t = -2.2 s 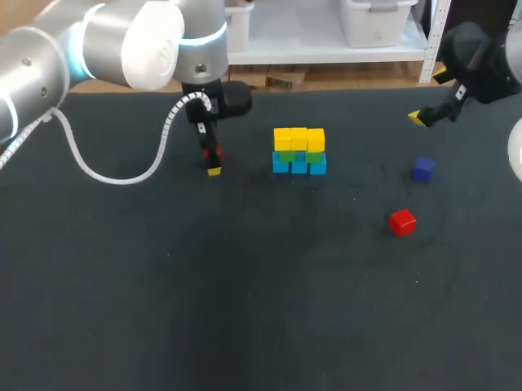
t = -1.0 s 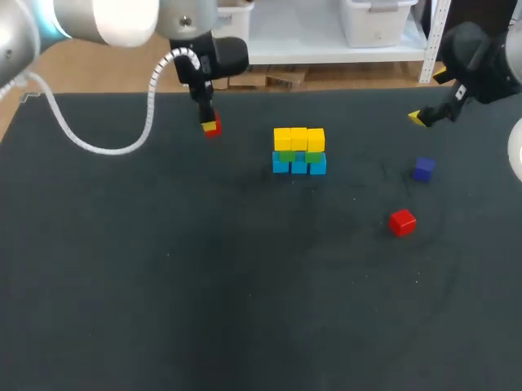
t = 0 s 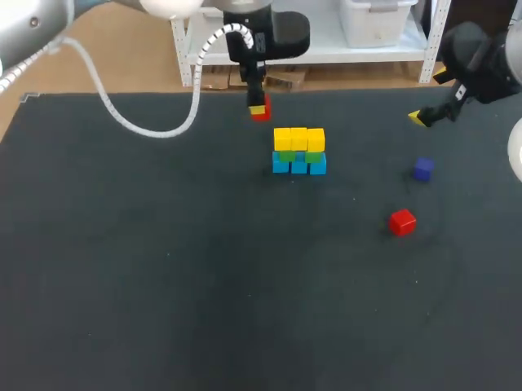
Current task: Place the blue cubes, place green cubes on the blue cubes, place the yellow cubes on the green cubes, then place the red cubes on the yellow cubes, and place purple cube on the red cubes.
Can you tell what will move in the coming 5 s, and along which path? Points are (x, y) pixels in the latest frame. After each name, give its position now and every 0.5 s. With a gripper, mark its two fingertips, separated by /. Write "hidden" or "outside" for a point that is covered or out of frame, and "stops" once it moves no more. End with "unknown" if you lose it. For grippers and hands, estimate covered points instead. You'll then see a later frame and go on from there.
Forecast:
red cube: (261, 108) (275, 114) (286, 118) (288, 121) (286, 128) (289, 127) stops
left gripper: (258, 113)/(258, 100) (271, 119)/(272, 106) (283, 124)/(284, 110) (285, 125)/(285, 112) (283, 132)/(284, 118) (286, 131)/(287, 117) (289, 130)/(290, 116) (290, 132)/(290, 118) (289, 131)/(290, 117) (288, 135)/(290, 112) (279, 121)/(277, 91)

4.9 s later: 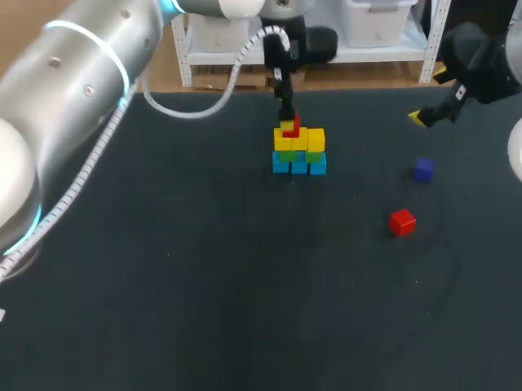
left gripper: (287, 129)/(286, 99) (248, 89)/(238, 59) (214, 75)/(184, 46) (180, 126)/(138, 89) (173, 144)/(130, 107) (177, 141)/(138, 108) (177, 140)/(142, 108) (176, 138)/(145, 108) stops
right gripper: (410, 117)/(434, 77) (410, 117)/(434, 77) (410, 117)/(434, 77) (410, 117)/(434, 77) (410, 117)/(434, 77) (410, 117)/(434, 77) (410, 117)/(434, 77) (410, 117)/(434, 77) (407, 131)/(425, 88) (402, 156)/(405, 110) (410, 220)/(396, 172)

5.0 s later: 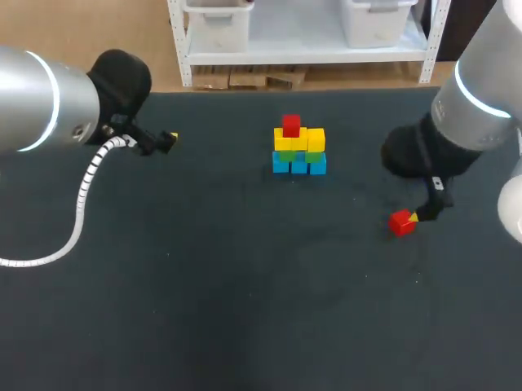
red cube: (402, 222) (402, 222) (402, 222) (399, 203) (394, 170) (388, 137) (358, 119) (333, 113) (320, 118) (315, 121) (312, 123)
right gripper: (410, 220)/(396, 172) (416, 235)/(394, 191) (411, 235)/(392, 206) (405, 214)/(390, 192) (399, 180)/(387, 159) (392, 145)/(385, 126) (361, 127)/(355, 108) (336, 120)/(331, 103) (323, 123)/(317, 108) (319, 126)/(313, 111) (316, 128)/(311, 113)

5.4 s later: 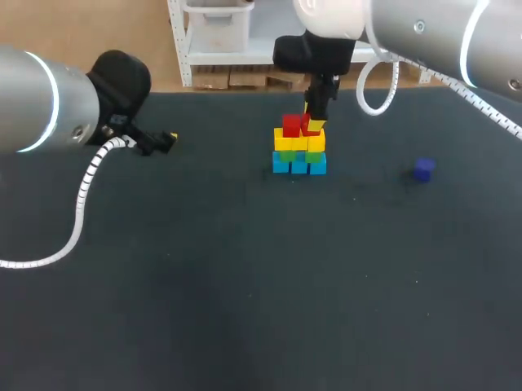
right gripper: (314, 129)/(309, 115) (314, 131)/(309, 116) (313, 132)/(308, 117) (313, 132)/(308, 118) (312, 132)/(308, 117) (312, 132)/(308, 117) (312, 130)/(308, 116) (311, 129)/(307, 115) (311, 133)/(305, 111) (326, 120)/(321, 92) (361, 127)/(357, 101)

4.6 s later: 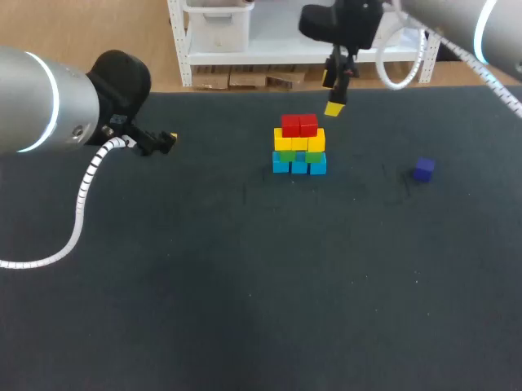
purple cube: (423, 169) (423, 169) (423, 169) (423, 169) (423, 169) (423, 169) (423, 169) (422, 151) (407, 127) (371, 105) (341, 99)
right gripper: (331, 115)/(327, 86) (369, 130)/(365, 105) (402, 156)/(403, 129) (415, 172)/(415, 143) (427, 182)/(423, 153) (425, 184)/(424, 155) (422, 178)/(423, 161) (421, 157)/(422, 141) (408, 131)/(407, 115) (376, 109)/(370, 92) (346, 104)/(340, 86)

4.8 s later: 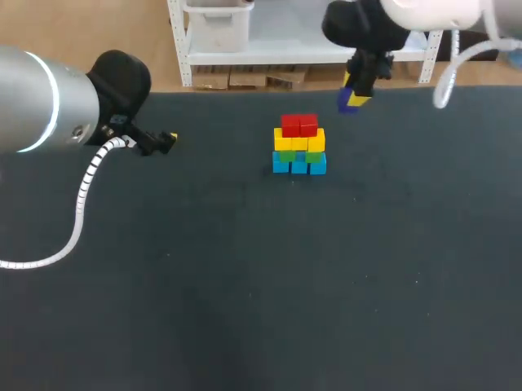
purple cube: (348, 100) (330, 97) (315, 101) (308, 104) (302, 108) (300, 112) stops
right gripper: (354, 105)/(347, 87) (334, 102)/(328, 85) (320, 105)/(313, 90) (312, 108)/(307, 93) (305, 112)/(301, 96) (303, 116)/(299, 100) stops

